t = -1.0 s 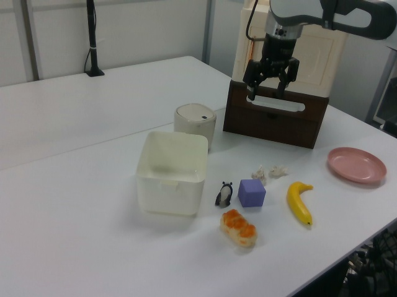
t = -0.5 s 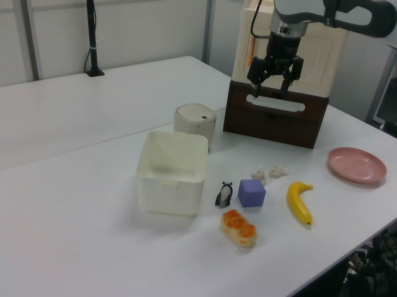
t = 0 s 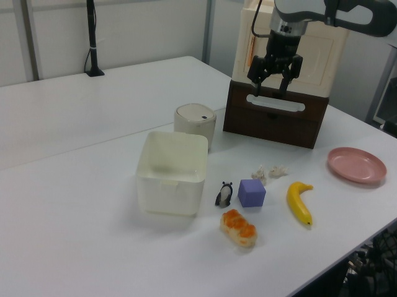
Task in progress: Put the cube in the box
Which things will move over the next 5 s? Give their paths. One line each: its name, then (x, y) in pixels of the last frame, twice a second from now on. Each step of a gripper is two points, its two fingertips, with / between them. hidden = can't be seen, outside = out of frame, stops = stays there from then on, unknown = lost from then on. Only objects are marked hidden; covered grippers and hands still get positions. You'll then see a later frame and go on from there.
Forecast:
purple cube: (252, 193) (252, 193) (252, 193) (252, 193) (252, 193) (252, 193) (252, 193) (250, 190) (246, 179) (238, 149) (225, 119)
gripper: (281, 93)/(256, 95) (284, 109)/(274, 119) (274, 134)/(278, 150) (265, 153)/(273, 169) (256, 170)/(265, 186) (254, 177)/(264, 192) (255, 180)/(264, 194) (256, 182)/(261, 191) (252, 172)/(256, 181) (254, 134)/(254, 144) (240, 116)/(230, 121)

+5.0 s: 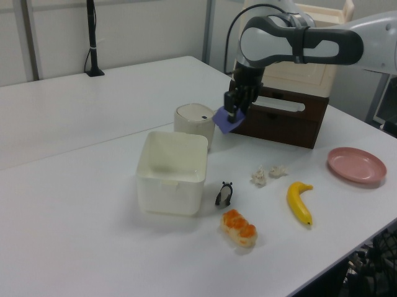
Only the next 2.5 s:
purple cube: (228, 119) (190, 126) (164, 166) stops
gripper: (242, 116)/(232, 121) (200, 124)/(188, 126) (198, 121)/(173, 127) (220, 119)/(195, 126) (276, 93)/(249, 97) (279, 97)/(252, 99)

